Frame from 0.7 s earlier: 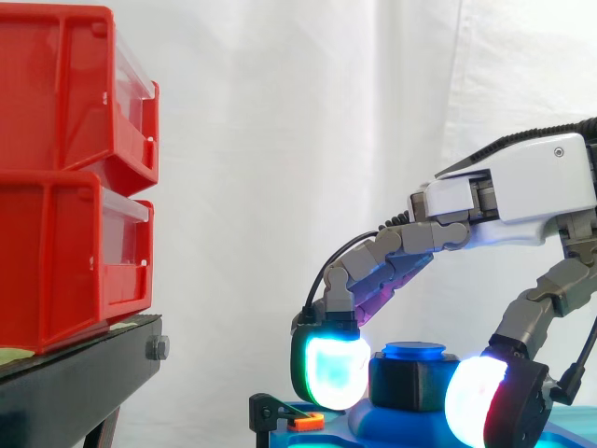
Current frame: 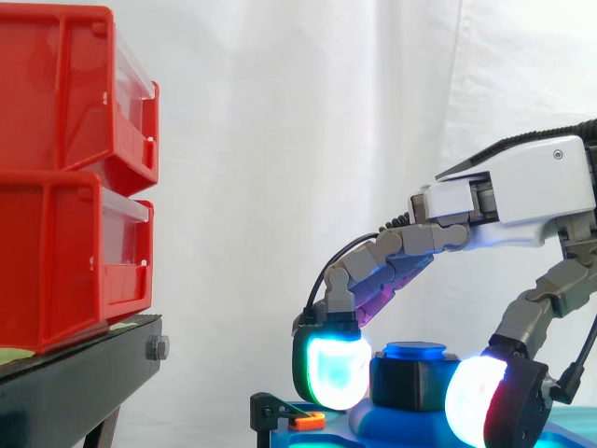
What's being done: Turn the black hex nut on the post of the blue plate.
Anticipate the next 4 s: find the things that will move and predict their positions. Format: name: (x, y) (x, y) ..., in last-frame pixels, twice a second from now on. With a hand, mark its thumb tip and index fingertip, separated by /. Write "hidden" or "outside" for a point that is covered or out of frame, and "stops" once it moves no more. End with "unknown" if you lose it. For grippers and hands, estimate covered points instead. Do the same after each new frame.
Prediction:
robot hand with glowing fingertips: (461, 422)/(344, 398) (459, 421)/(344, 398) (458, 420)/(342, 398) (446, 382)/(323, 356) (508, 314)/(359, 321) (553, 294)/(462, 296) (595, 275)/(564, 271) (595, 236)/(532, 220) (595, 188)/(521, 178)

